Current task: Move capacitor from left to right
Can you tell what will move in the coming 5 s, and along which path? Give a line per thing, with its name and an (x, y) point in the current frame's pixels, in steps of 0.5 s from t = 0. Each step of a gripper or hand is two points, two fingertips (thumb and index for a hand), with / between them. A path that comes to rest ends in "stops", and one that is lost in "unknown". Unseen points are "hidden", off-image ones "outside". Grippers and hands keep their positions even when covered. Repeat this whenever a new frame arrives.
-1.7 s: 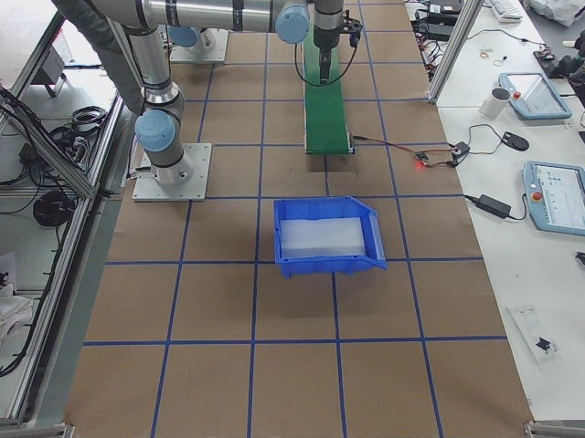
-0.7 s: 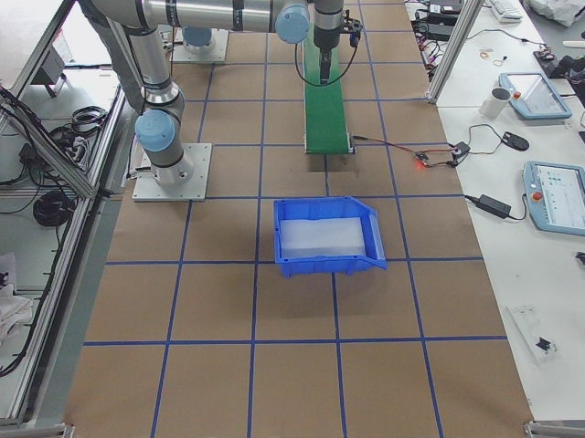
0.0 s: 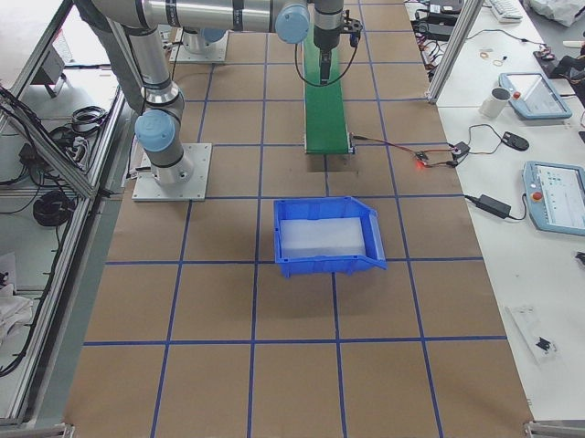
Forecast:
robot's left gripper: outside outside outside outside outside outside/(281, 1) outside/(281, 5) outside/(280, 7) (274, 1)/(275, 5) outside/(275, 1) outside

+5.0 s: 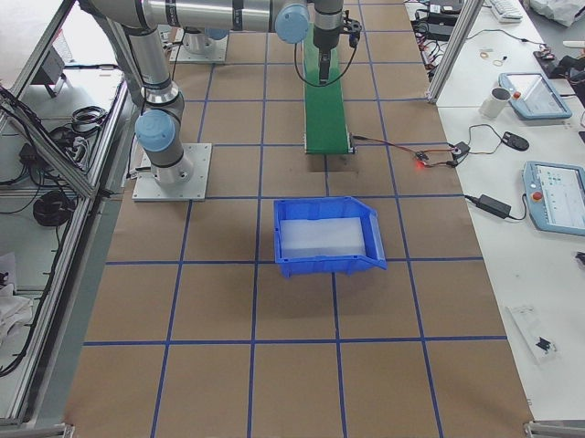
robot's left gripper: outside outside/(292, 2) (293, 6)/(296, 11) (294, 15)/(297, 19) (292, 22)/(295, 26) (304, 23)/(306, 27) (314, 32)/(315, 36) (317, 36)/(317, 40) (323, 34)/(323, 39) (326, 30)/(326, 38) (339, 9)/(340, 20)

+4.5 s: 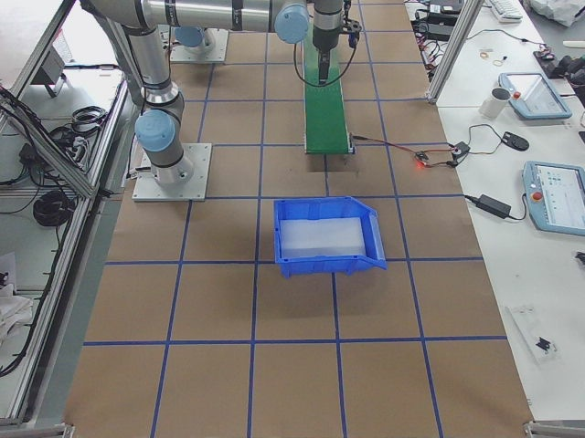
hand on the left: outside outside outside outside outside outside outside outside outside (26, 319)/(39, 321) (7, 307)/(26, 303)
hand on the right: outside outside outside outside (51, 36)/(60, 43) (49, 76)/(56, 83) (44, 151)/(49, 157) (40, 226)/(42, 230) (53, 263)/(56, 271) (55, 274)/(59, 288) (27, 252)/(32, 272)
robot's left gripper: (326, 30)/(326, 39) (338, 11)/(339, 22) (342, 2)/(343, 13) outside outside outside outside/(317, 0) stops
robot's right gripper: (323, 68)/(322, 86) (323, 70)/(324, 88) (325, 79)/(328, 97) (324, 85)/(327, 104) (324, 89)/(327, 108) (331, 97)/(334, 116) (333, 97)/(336, 117) (330, 100)/(332, 120) stops

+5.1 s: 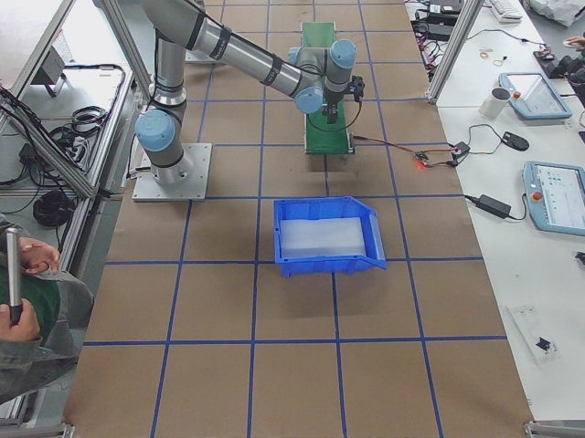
small dark capacitor: (329, 112) (332, 115) (335, 117) (338, 120) (337, 146) (336, 172) (333, 194) (330, 215) (328, 236) (333, 235) (338, 233)
hand on the left: (5, 306)/(24, 300) (11, 301)/(29, 300) (17, 297)/(34, 300) (23, 293)/(38, 300) (13, 291)/(28, 295) (4, 289)/(18, 289) (3, 288)/(18, 290) (5, 288)/(20, 292) (7, 288)/(22, 293) (9, 287)/(24, 293) (13, 286)/(28, 293)
hand on the right: (23, 248)/(27, 270) (25, 248)/(32, 266) (28, 247)/(36, 262) (30, 246)/(40, 258) (36, 232)/(45, 245) (41, 218)/(50, 232) (42, 216)/(51, 231) (42, 217)/(50, 233) (42, 218)/(49, 235) stops
robot's right gripper: (328, 103)/(329, 123) (324, 107)/(324, 126) (326, 114)/(326, 122) (334, 116)/(334, 124) (335, 133)/(336, 141) (331, 165)/(333, 173) (318, 196)/(319, 206) (315, 219)/(316, 229) (322, 233)/(323, 242) (328, 232)/(329, 242) (334, 216)/(337, 238)

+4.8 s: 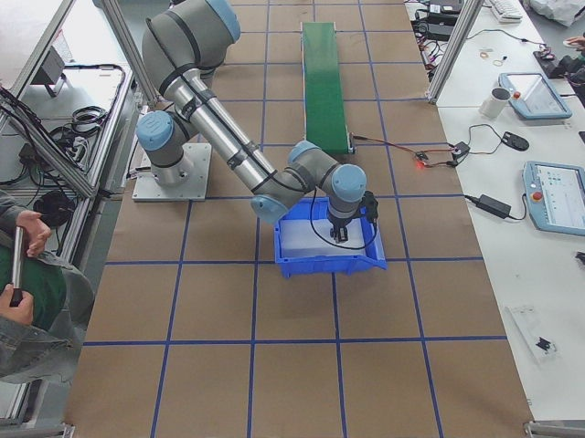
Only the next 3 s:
hand on the left: (10, 286)/(26, 293) (19, 287)/(32, 294) (23, 288)/(34, 295) (13, 286)/(22, 292) (4, 285)/(10, 289) (13, 289)/(22, 295) (22, 292)/(36, 301)
hand on the right: (40, 214)/(46, 237) (40, 215)/(46, 238) (40, 215)/(47, 238) (44, 216)/(51, 235) (48, 216)/(56, 232) (40, 230)/(47, 244) (33, 242)/(38, 255)
robot's right gripper: (334, 224)/(336, 237) (330, 204)/(335, 231) (328, 189)/(333, 216) (329, 153)/(332, 179) (335, 106)/(339, 129) (333, 83)/(336, 104) (322, 70)/(323, 89)

